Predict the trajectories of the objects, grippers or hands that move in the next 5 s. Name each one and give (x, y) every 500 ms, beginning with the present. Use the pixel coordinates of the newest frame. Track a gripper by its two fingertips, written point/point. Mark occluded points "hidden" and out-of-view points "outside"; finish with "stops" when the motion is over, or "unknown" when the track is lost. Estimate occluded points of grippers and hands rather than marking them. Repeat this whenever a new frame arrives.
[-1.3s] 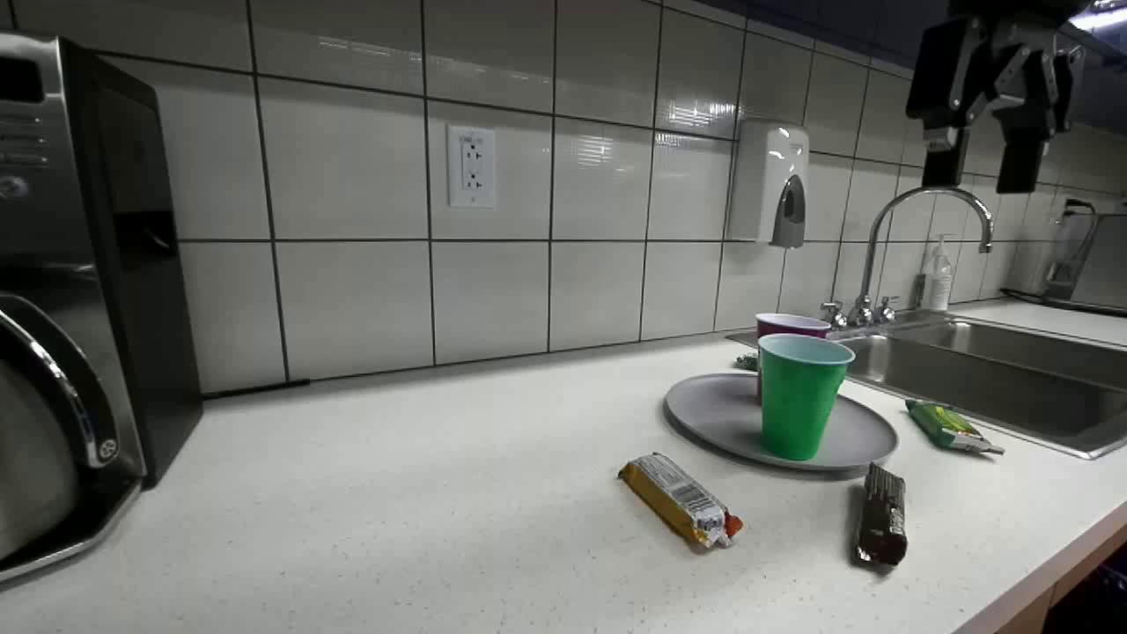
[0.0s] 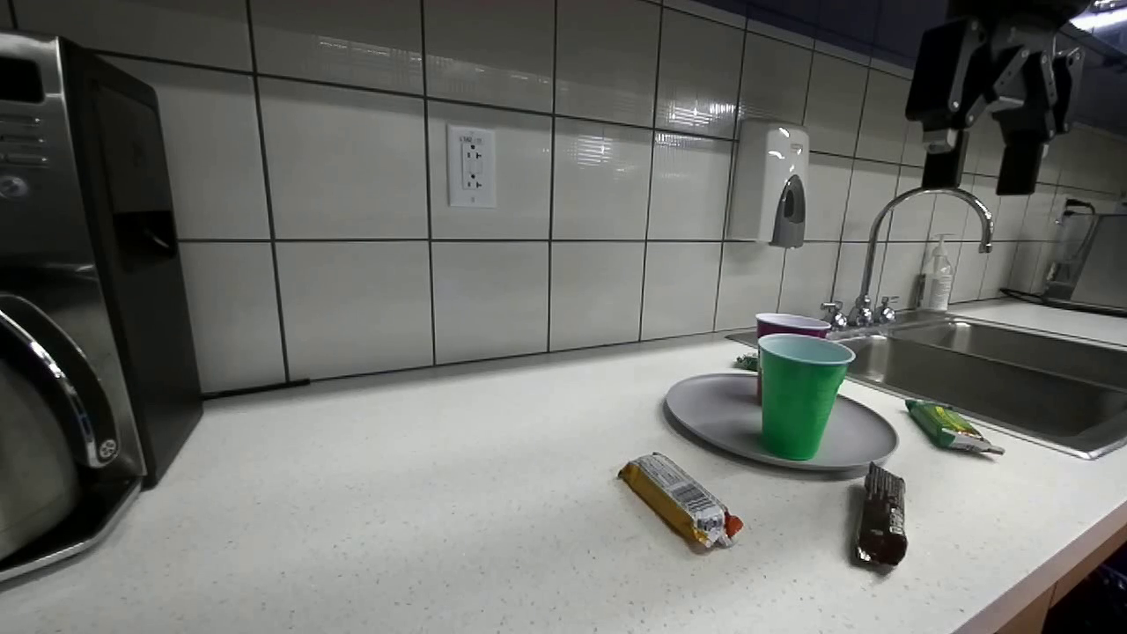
green plastic cup: (801, 398) (801, 398) (801, 398) (801, 398) (801, 398) (801, 398) (801, 398) (801, 398) (791, 397) (783, 393) (766, 381)
gripper: (1006, 194)/(945, 190) (1009, 211)/(948, 209) (986, 259)/(928, 264) (909, 313)/(854, 325) (839, 331)/(787, 344) (791, 349)/(741, 362) (779, 353)/(730, 366) (778, 364)/(739, 376) (765, 375)/(754, 379) (767, 371)/(764, 372) (751, 352)/(749, 353)

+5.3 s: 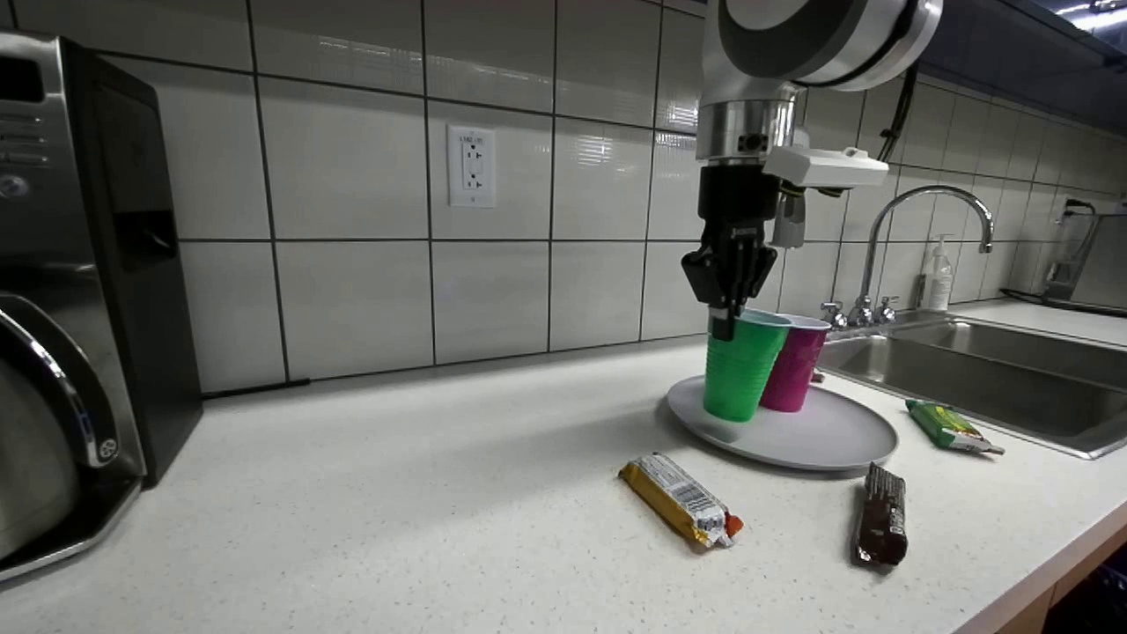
green plastic cup: (741, 365) (702, 359) (667, 357) (641, 358) (639, 370) stops
gripper: (726, 339)/(723, 340) (682, 332)/(680, 333) (647, 338)/(644, 339) (621, 337)/(619, 338) (621, 353)/(618, 355) (645, 335)/(619, 350) (681, 292)/(639, 311) (700, 287)/(657, 305) (700, 291)/(657, 308) (719, 286)/(676, 303) (750, 278)/(706, 293)

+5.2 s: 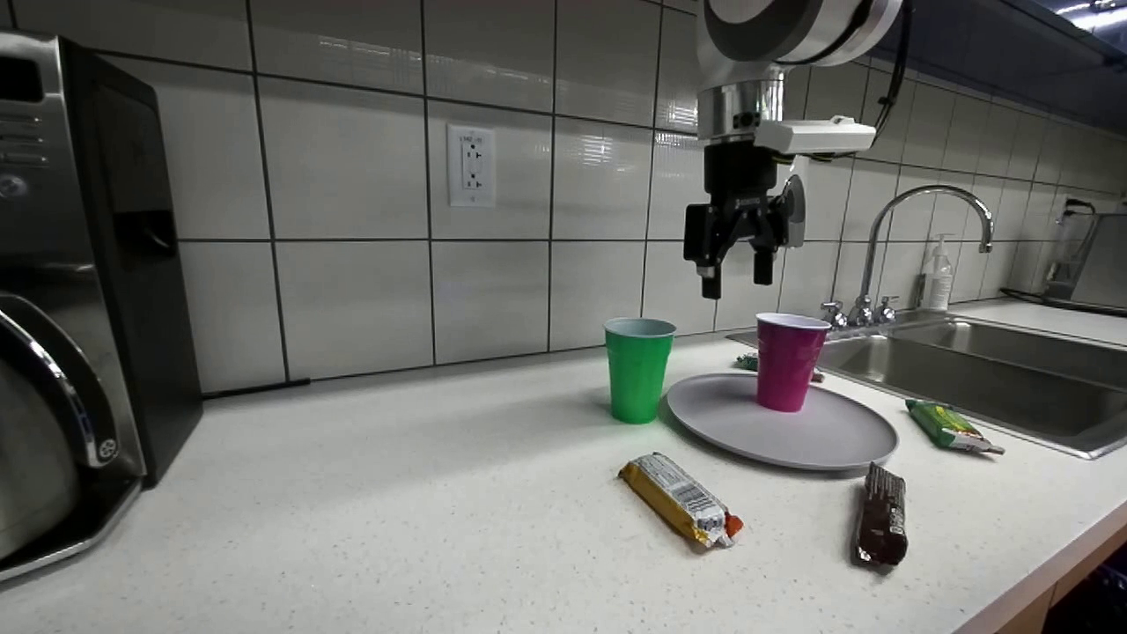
magenta plastic cup: (787, 361) (787, 361) (787, 361) (787, 361) (787, 361) (787, 361) (791, 362) (774, 350) (750, 334) (725, 317) (700, 324)
gripper: (759, 284)/(715, 299) (774, 310)/(730, 325) (799, 310)/(754, 324) (799, 325)/(755, 340) (792, 348)/(751, 364) (780, 356)/(764, 362) (775, 359)/(774, 359) (768, 347)/(767, 348) (746, 317)/(745, 317) (711, 307)/(710, 307) (679, 323)/(679, 324)

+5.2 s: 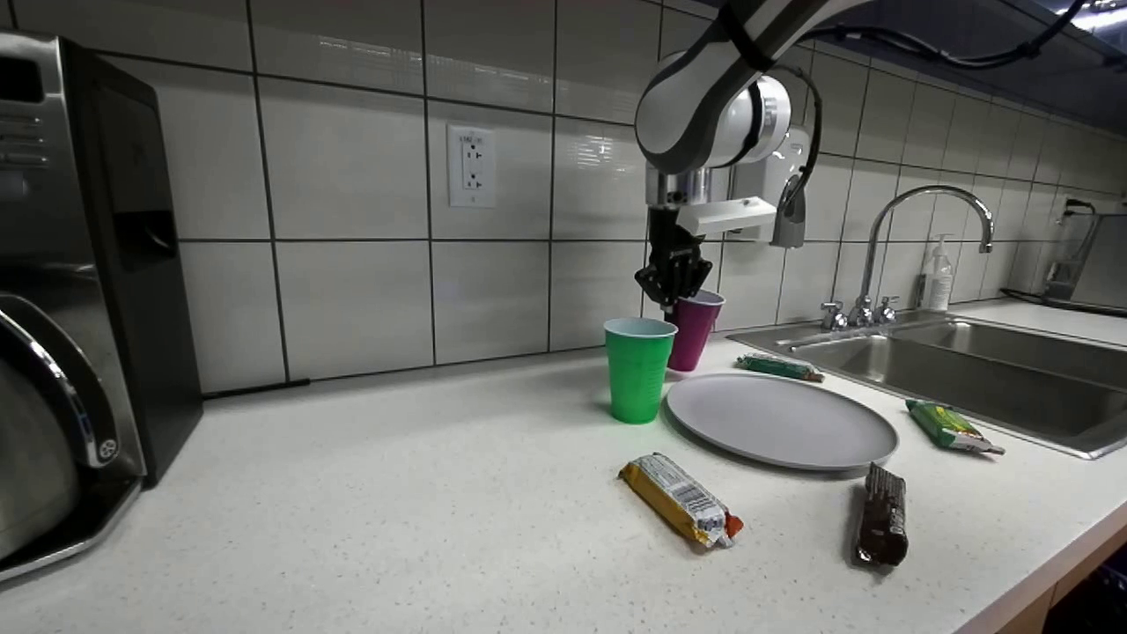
gripper: (673, 327)/(672, 327) (668, 332)/(667, 333) (666, 335)/(665, 336) (675, 330)/(653, 338) (681, 311)/(641, 325) (680, 293)/(639, 306) (690, 283)/(650, 296) (725, 286)/(683, 298) (765, 297)/(722, 310) (787, 303)/(744, 316) (788, 304)/(745, 317)

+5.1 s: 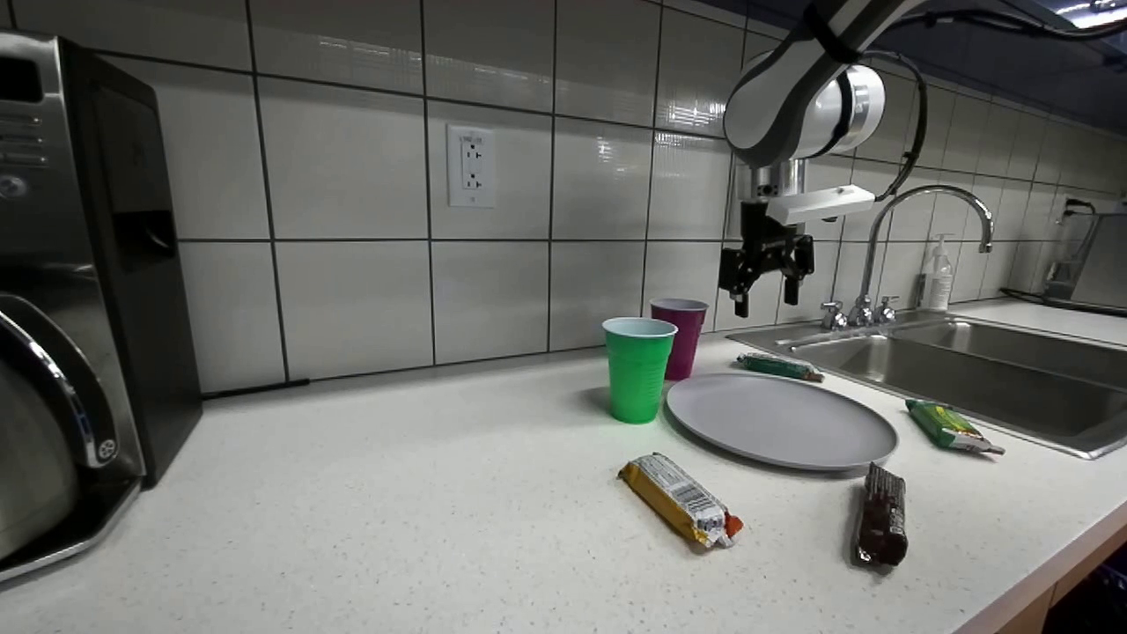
gripper: (788, 304)/(745, 317) (788, 304)/(745, 317) (788, 314)/(745, 328) (792, 320)/(754, 334) (791, 325)/(758, 338) (782, 339)/(756, 354) (783, 343)/(764, 359) (790, 346)/(775, 362) (790, 357)/(775, 374) stops

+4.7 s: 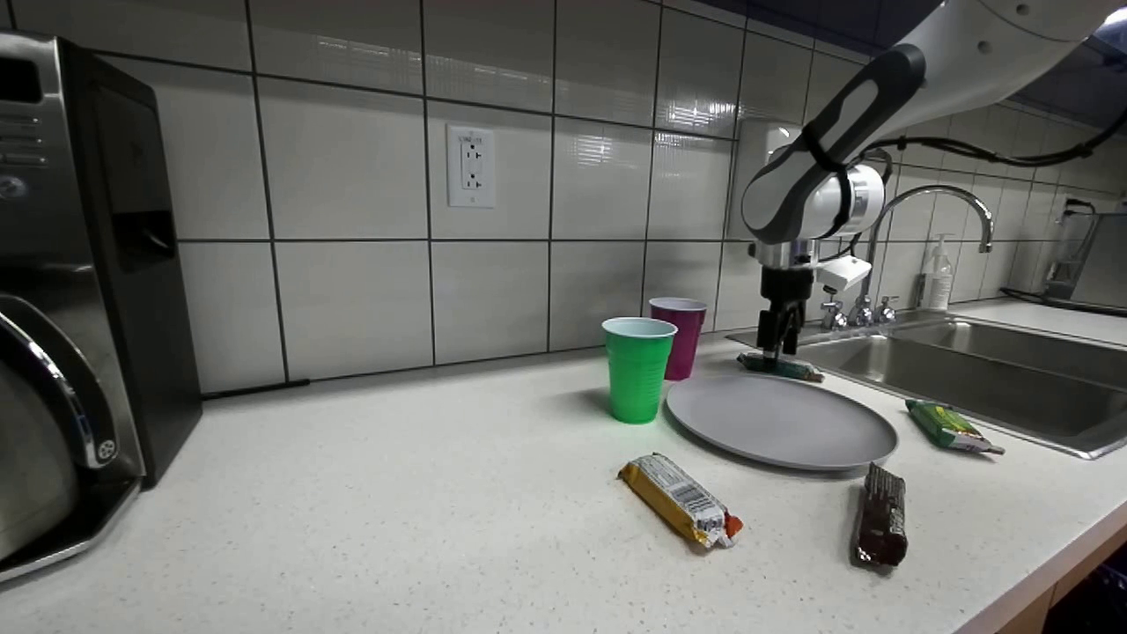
dark green snack bar: (778, 368) (780, 365) (780, 360) (779, 345) (767, 350) (753, 360) (741, 370) (744, 375) (753, 378) (758, 382) (762, 387)
gripper: (788, 355)/(773, 372) (783, 363)/(775, 372) (781, 361)/(775, 367) (779, 342)/(773, 349) (777, 335)/(771, 341) (758, 345)/(753, 352) (739, 369)/(734, 377) (741, 373)/(736, 382) (749, 375)/(745, 384) (760, 380)/(756, 390) (767, 371)/(760, 388)

